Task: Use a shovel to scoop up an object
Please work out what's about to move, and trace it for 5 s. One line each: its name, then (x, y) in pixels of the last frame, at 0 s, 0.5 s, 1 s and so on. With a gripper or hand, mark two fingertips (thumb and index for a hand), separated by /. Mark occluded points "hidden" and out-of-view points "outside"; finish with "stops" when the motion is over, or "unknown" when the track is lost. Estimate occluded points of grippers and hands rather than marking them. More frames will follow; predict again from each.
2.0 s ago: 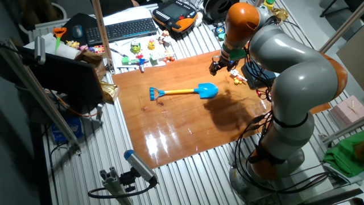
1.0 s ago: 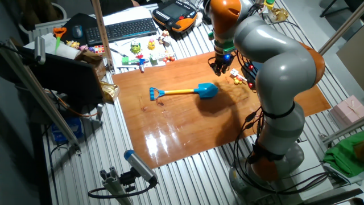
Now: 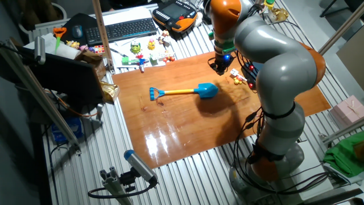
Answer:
robot gripper: (220, 75)/(222, 71) (220, 75)/(222, 71) (220, 75)/(219, 71) (215, 77)/(214, 71) (208, 79)/(210, 72) (198, 80)/(202, 73) (193, 83)/(196, 76) (193, 84)/(195, 77) (193, 83)/(195, 76) (190, 84)/(191, 77) (187, 85)/(188, 78)

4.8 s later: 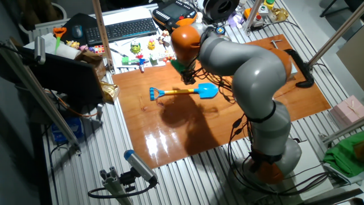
robot gripper: (188, 84)/(189, 77) (187, 86)/(187, 79) (185, 88)/(185, 81) (183, 91)/(183, 84) (182, 92)/(182, 85) (182, 94)/(181, 86) (181, 96)/(180, 88) (180, 97)/(179, 89) (179, 97)/(178, 89) (179, 96)/(178, 90) (181, 95)/(180, 91)

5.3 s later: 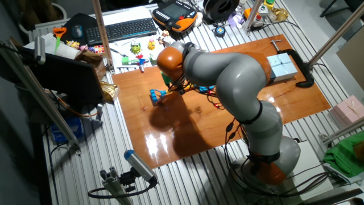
blue and yellow toy shovel: (185, 89) (189, 88) (192, 86) (194, 85) (197, 84) (199, 84) (200, 84) (203, 84) (205, 85) (208, 86) (209, 86)
robot gripper: (183, 93)/(181, 89) (187, 91)/(185, 87) (191, 89)/(189, 85) (194, 88)/(193, 84) (197, 87)/(195, 83) (199, 87)/(198, 83) (200, 86)/(199, 82) (203, 87)/(202, 83) (205, 88)/(204, 84) (207, 89)/(206, 85) (209, 89)/(208, 85)

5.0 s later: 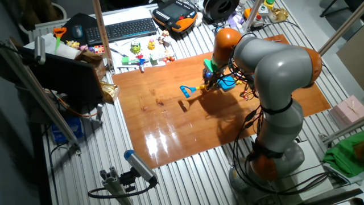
blue and yellow toy shovel: (209, 86) (211, 86) (213, 85) (214, 84) (214, 84) (211, 85) (211, 87) (214, 86) stops
robot gripper: (209, 89)/(208, 85) (210, 89)/(209, 85) (212, 88)/(211, 84) (213, 87)/(212, 83) (213, 87)/(212, 83) (210, 88)/(209, 84) (211, 90)/(210, 86) (214, 89)/(213, 85) (217, 88)/(215, 84) stops

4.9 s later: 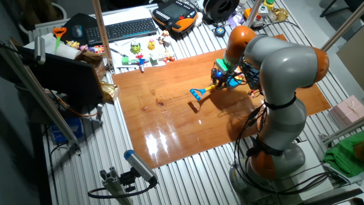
blue and yellow toy shovel: (217, 85) (215, 85) (212, 85) (206, 87) (202, 89) (198, 92) (195, 94) (194, 97) (193, 98) (192, 100) (192, 101)
small white and yellow toy figure: (238, 77) (235, 76) (232, 75) (227, 76) (224, 78) (221, 81) (218, 83) (218, 85) stops
robot gripper: (218, 88)/(216, 84) (215, 88)/(213, 84) (212, 88)/(210, 84) (206, 89)/(205, 85) (202, 92)/(201, 88) (198, 95)/(197, 91) (195, 98)/(193, 94) (194, 100)/(192, 96) (194, 101)/(191, 96) (195, 102)/(191, 94) (196, 99)/(192, 91)

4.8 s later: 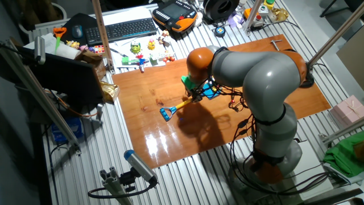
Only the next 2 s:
robot gripper: (195, 101)/(191, 93) (198, 96)/(195, 88) (201, 90)/(198, 83) (206, 85)/(205, 79) (208, 86)/(206, 79)
human hand: outside outside outside (130, 1)/(129, 3) (144, 16)/(144, 22)

